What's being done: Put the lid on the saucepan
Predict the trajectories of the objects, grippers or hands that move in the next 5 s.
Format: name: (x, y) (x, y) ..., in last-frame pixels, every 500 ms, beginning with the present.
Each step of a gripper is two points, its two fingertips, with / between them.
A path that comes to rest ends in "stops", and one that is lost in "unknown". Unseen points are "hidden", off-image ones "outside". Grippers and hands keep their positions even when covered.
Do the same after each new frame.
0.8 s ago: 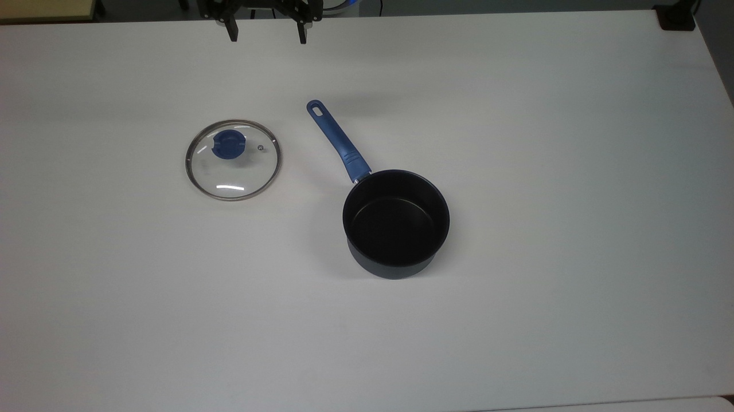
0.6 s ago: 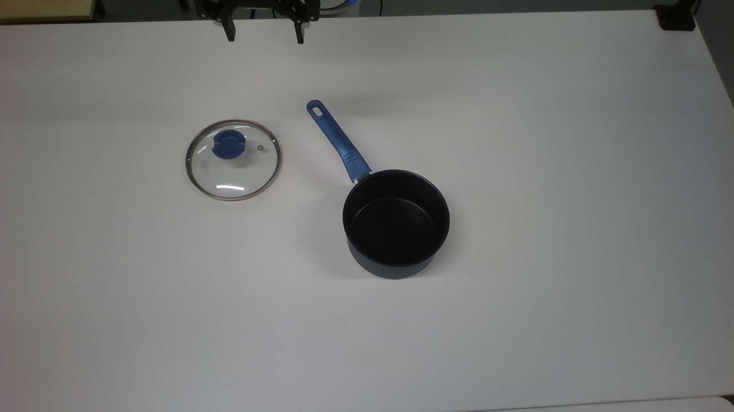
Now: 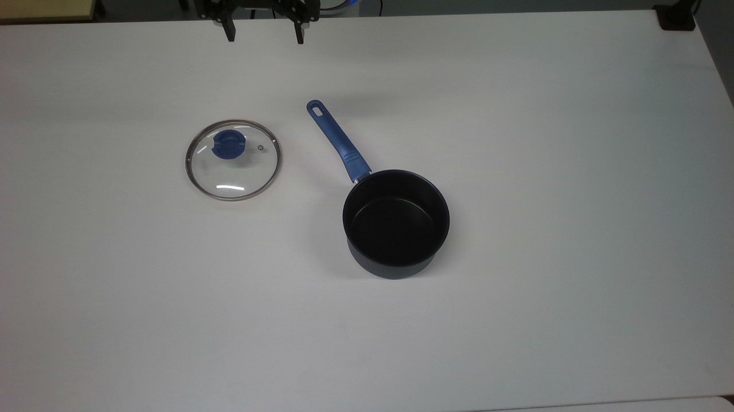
glass lid with blue knob: (233, 159) (233, 159) (233, 159) (233, 159) (229, 159) (202, 156) (219, 152) (302, 160) (352, 173) (379, 188) (392, 204)
black two-finger gripper: (232, 41)/(300, 44) (192, 82)/(255, 89) (194, 123)/(252, 128) (203, 144)/(250, 148) (205, 146)/(245, 150) (177, 140)/(218, 147) (190, 133)/(234, 141) (277, 139)/(321, 146) (330, 153)/(373, 161) (361, 169)/(402, 177) (374, 185)/(414, 193)

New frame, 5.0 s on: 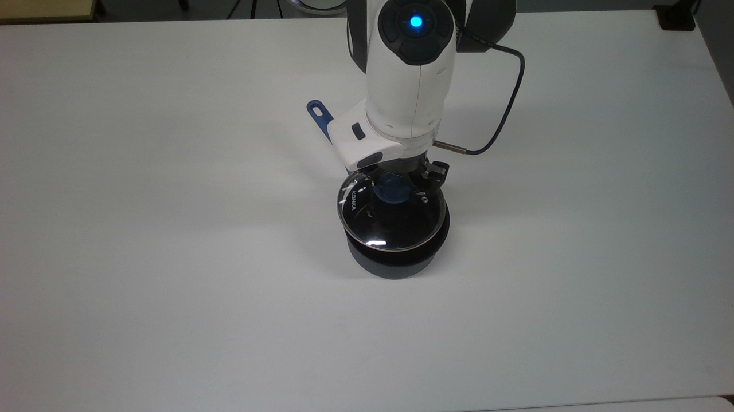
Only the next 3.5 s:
black saucepan with blue handle: (390, 214) (390, 214) (390, 214) (392, 211) (394, 204) (396, 198) stops
black two-finger gripper: (374, 185)/(414, 193) (381, 189)/(421, 197) (381, 196)/(420, 204) (384, 195)/(423, 203) (386, 190)/(425, 198) (383, 182)/(432, 190) (377, 160)/(440, 168) (280, 73)/(350, 79)

